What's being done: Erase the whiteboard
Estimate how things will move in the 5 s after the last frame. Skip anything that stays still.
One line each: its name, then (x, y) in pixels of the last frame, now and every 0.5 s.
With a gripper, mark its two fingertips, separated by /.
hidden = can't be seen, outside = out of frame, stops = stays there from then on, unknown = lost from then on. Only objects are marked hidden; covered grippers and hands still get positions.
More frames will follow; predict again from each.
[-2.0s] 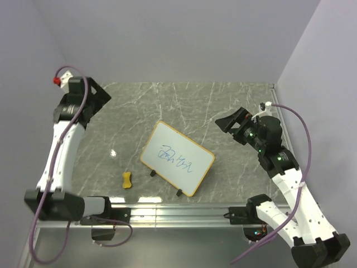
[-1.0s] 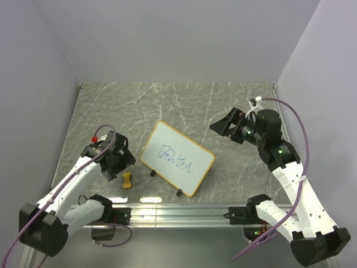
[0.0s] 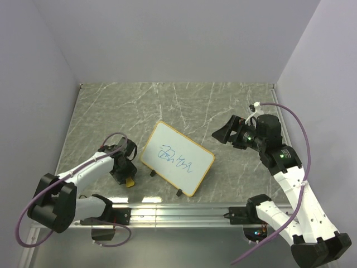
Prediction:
yellow eraser: (128, 179) (127, 178) (142, 167) (157, 156) (169, 154) (178, 162) (187, 171) (184, 171) (180, 177) (180, 182) (193, 172)
robot's left gripper: (125, 182)/(133, 175) (126, 180)/(130, 176) (136, 148)/(140, 145) (151, 150)/(156, 149) (168, 148)/(173, 147) (184, 167)/(189, 168) (187, 169)/(192, 170) (183, 170)/(187, 170) (163, 179)/(167, 178) (177, 180)/(182, 182) (196, 171)/(201, 173)
robot's right gripper: (213, 133)/(227, 138) (204, 126)/(216, 128) (194, 129)/(201, 131) (184, 139)/(189, 139) (184, 144)/(189, 144) (185, 146)/(186, 146) (187, 147)/(188, 147) stops

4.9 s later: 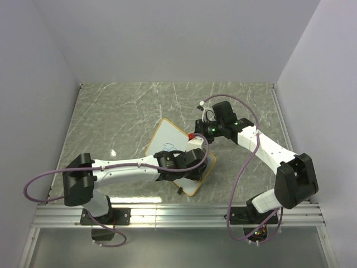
yellow eraser: (196, 173) (180, 169) (185, 160) (177, 150) (167, 144) (172, 143) (165, 140) (161, 141) (184, 136) (168, 141) (162, 144)
robot's left gripper: (196, 172)/(201, 173) (180, 167)/(185, 167) (187, 160)/(192, 162) (179, 146)/(183, 145) (160, 145)/(165, 145) (186, 142)/(190, 142) (170, 134)/(174, 133) (159, 142)/(163, 141) (189, 133)/(194, 133) (169, 139)/(173, 138) (158, 145)/(162, 144)

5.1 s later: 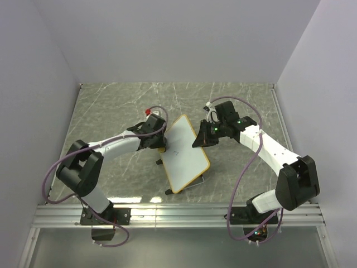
yellow eraser: (162, 145) (185, 157) (182, 162) (184, 158) (184, 155) (172, 155) (166, 156) (166, 145) (148, 127) (141, 142) (142, 142)
robot's left gripper: (161, 145)/(166, 145) (188, 156)/(192, 156) (171, 163)/(176, 163) (165, 162)/(169, 161) (186, 154)/(191, 154) (170, 155)/(174, 155) (165, 157)/(170, 156) (167, 148)/(171, 148) (145, 125)/(149, 124) (126, 144)/(143, 139) (126, 110)/(145, 104)
robot's right gripper: (193, 146)/(194, 146) (194, 149)/(195, 149) (195, 148)/(195, 148) (194, 147)/(195, 147) (195, 148)/(196, 148) (195, 148)/(196, 148) (194, 147)/(195, 147) (191, 149)/(198, 149) (192, 150)/(207, 149) (205, 132)/(223, 133) (211, 137)/(228, 142)

